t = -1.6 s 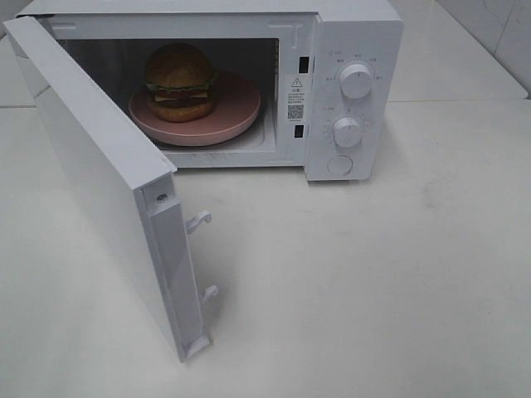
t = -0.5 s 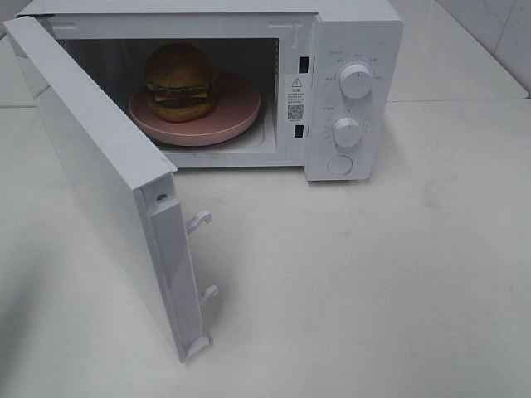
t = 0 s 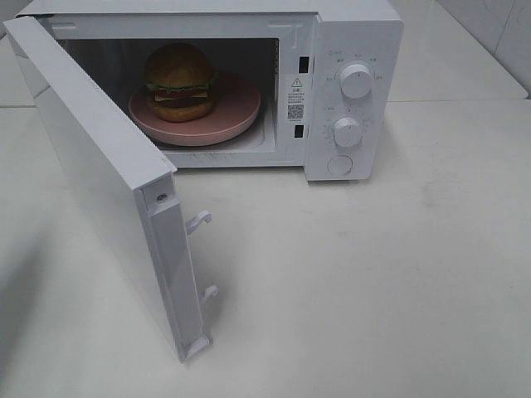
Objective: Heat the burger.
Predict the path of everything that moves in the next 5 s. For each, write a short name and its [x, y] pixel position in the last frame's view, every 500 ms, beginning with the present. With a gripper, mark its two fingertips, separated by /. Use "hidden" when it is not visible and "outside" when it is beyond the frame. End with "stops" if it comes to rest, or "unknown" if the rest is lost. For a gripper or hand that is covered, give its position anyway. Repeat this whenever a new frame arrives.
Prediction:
white microwave door: [109, 176] [109, 176] [149, 154] [168, 130] [173, 116] [173, 105] stops
left gripper: outside [35, 129]/[44, 180] [105, 139]/[112, 192] [158, 120]/[185, 161] [192, 97]/[231, 130] [227, 79]/[271, 103] [249, 80]/[295, 104] [251, 85]/[297, 114] [269, 180]/[288, 211] [180, 153]/[201, 200] [35, 134]/[60, 197]

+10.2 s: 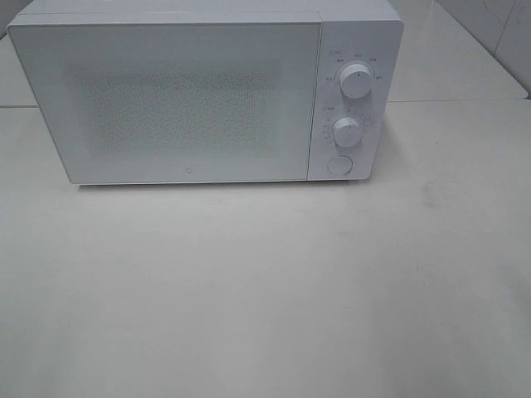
right gripper: outside outside [488, 145]/[513, 129] [442, 158]/[475, 147] [395, 163]/[432, 163] [377, 168]/[418, 173] [377, 172]/[423, 176] [362, 165]/[406, 168] [340, 150]/[381, 152] [327, 128]/[367, 131] [322, 128]/[362, 130]

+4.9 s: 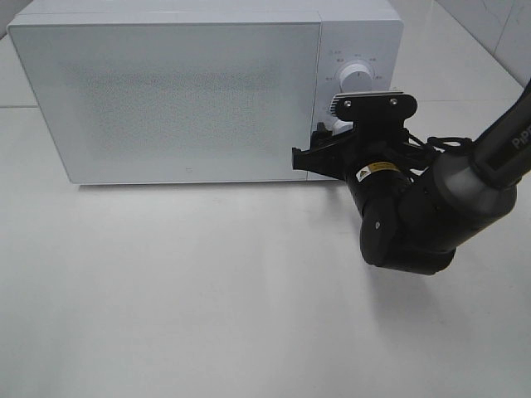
right gripper: [321, 128]/[362, 130] [324, 128]/[364, 129] [330, 124]/[365, 127] [334, 123]/[361, 128] [336, 123]/[359, 133] [339, 135]/[355, 126] [343, 147]/[352, 119] [342, 147]/[352, 119] [342, 147]/[352, 119] [337, 149]/[347, 115] [325, 150]/[336, 106]

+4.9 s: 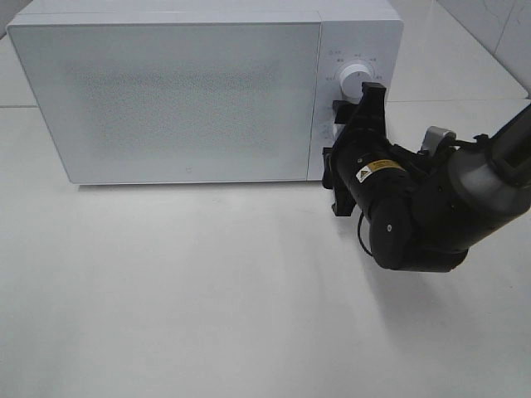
right gripper: [329, 153]/[339, 106] [313, 140]/[327, 106] [298, 178]/[320, 147] [322, 231]/[343, 191] [371, 255]/[403, 204] outside outside outside outside outside outside

